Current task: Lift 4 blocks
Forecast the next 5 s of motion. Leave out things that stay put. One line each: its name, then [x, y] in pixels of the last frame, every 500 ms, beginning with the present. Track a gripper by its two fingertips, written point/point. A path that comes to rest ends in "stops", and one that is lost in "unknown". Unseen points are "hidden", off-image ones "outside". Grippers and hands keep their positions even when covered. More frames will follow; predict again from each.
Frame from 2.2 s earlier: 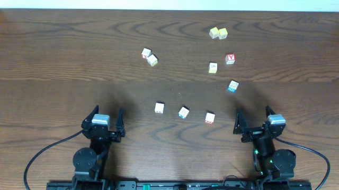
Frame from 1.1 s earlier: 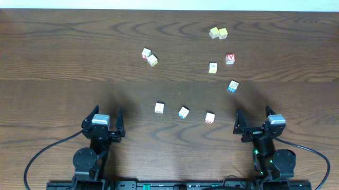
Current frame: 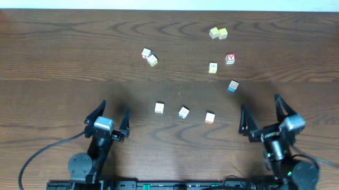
white wooden block: [159, 108] [159, 108] [159, 108] hidden [159, 108] [159, 108] hidden hidden [158, 100] stops
robot's left gripper: [105, 101]/[127, 107] [121, 89]/[139, 95] [128, 99]/[145, 99] [141, 113]/[159, 113] [146, 106]/[163, 108] [153, 108]/[160, 109] [156, 100]/[162, 100] [152, 101]/[163, 102] [129, 81]/[144, 77] [101, 85]/[117, 77] [101, 86]/[117, 78]
robot's right gripper: [243, 104]/[273, 95] [219, 68]/[241, 61] [202, 97]/[226, 94] [216, 95]/[242, 99] [219, 93]/[246, 98] [219, 92]/[245, 96] [219, 92]/[245, 96] [218, 91]/[245, 96] [192, 104]/[218, 104] [177, 122]/[196, 107] [174, 120]/[184, 104]

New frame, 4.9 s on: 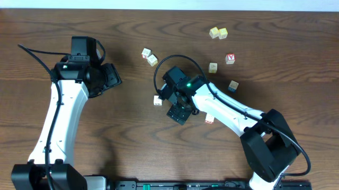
robot's right gripper: [175, 119]/[185, 104] [177, 121]/[186, 108] [180, 122]/[187, 112] [178, 110]/[181, 107] [184, 106]/[189, 105] [189, 99]/[194, 99] [184, 101]/[195, 102] [190, 89]/[204, 90] [182, 98]/[197, 100] [187, 102]/[194, 103] [186, 102]/[192, 103]

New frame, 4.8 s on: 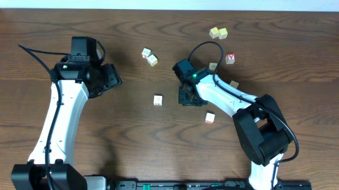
robot's right gripper: [187, 101]/[193, 102] [181, 103]/[195, 103] [192, 93]/[209, 93] [200, 114]/[219, 101] [204, 129]/[211, 111] [208, 120]/[211, 113] [200, 95]/[206, 93] [202, 100]/[208, 99] [200, 102]/[206, 102] [198, 104]/[205, 104] [196, 103]/[206, 103]

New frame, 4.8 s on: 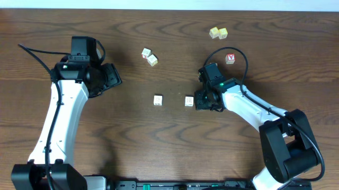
robot's right gripper: [196, 103]/[207, 103] [198, 104]/[205, 104] [198, 101]/[204, 101] [198, 101]/[204, 102] [197, 101]/[205, 101] [198, 100]/[203, 101] [195, 101]/[206, 101] [195, 86]/[215, 86] [218, 83]/[242, 78] [233, 85]/[250, 69] [225, 92]/[237, 76]

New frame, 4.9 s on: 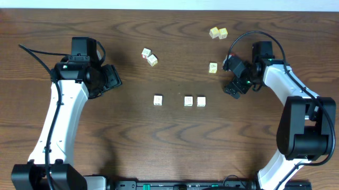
robot's right gripper: [225, 91]/[238, 74] [230, 90]/[237, 82] [231, 90]/[236, 85] [222, 91]/[230, 85] [225, 95]/[234, 90] [227, 94]/[232, 92] [217, 104]/[223, 105] [210, 104]/[216, 105] stops

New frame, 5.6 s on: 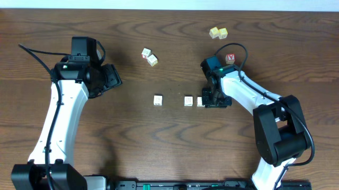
robot's left gripper: [101, 87]/[117, 79] [101, 87]/[117, 79] [101, 87]/[117, 79] [101, 87]/[117, 79] [112, 84]/[128, 77] [153, 97]/[169, 96] [152, 101]/[165, 100] [155, 102]/[163, 102] [166, 104]/[172, 104] [172, 101]/[178, 102] [173, 103]/[179, 103]
robot's right gripper: [209, 106]/[216, 106] [210, 106]/[216, 106] [208, 106]/[217, 107] [211, 101]/[222, 102] [236, 57]/[262, 62] [239, 57]/[265, 63] [239, 60]/[265, 65] stops

